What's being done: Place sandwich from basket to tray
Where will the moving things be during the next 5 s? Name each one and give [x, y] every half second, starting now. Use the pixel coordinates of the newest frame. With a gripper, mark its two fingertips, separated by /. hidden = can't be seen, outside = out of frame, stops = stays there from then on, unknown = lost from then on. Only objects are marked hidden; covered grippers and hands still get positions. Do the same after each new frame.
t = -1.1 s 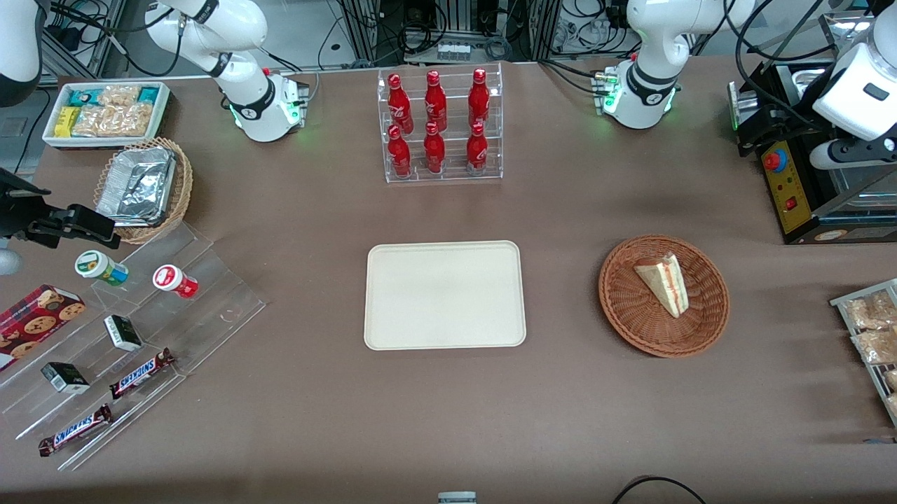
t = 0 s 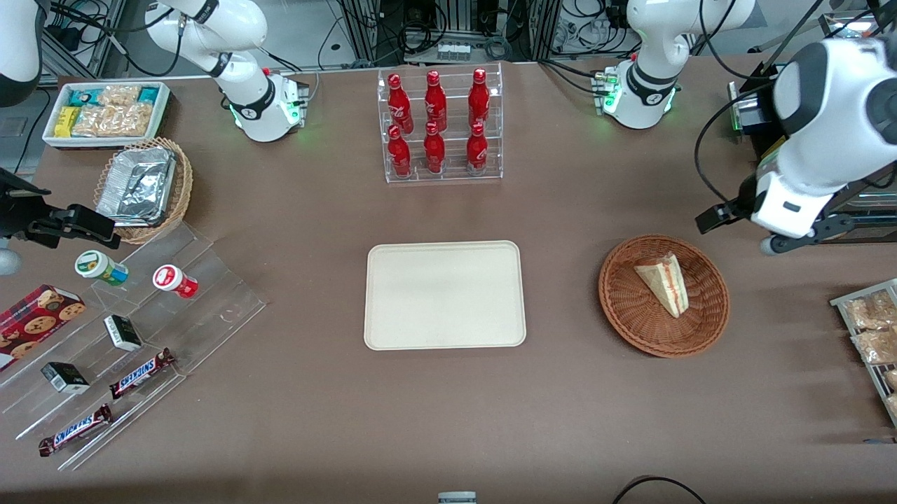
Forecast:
wrapped triangular sandwich: [664, 283] [664, 283] [664, 283] [664, 283] [664, 283] [661, 279] [617, 274] [533, 279] [496, 284] [485, 287] [475, 290]
gripper: [704, 228]/[748, 213] [683, 249]/[719, 230] [665, 267]/[699, 249] [658, 277]/[690, 258] [655, 278]/[675, 265] [664, 267]/[675, 262] [618, 251]/[625, 249] [525, 257]/[531, 256] [484, 271]/[490, 271] [476, 275]/[482, 275] [463, 278]/[490, 279]

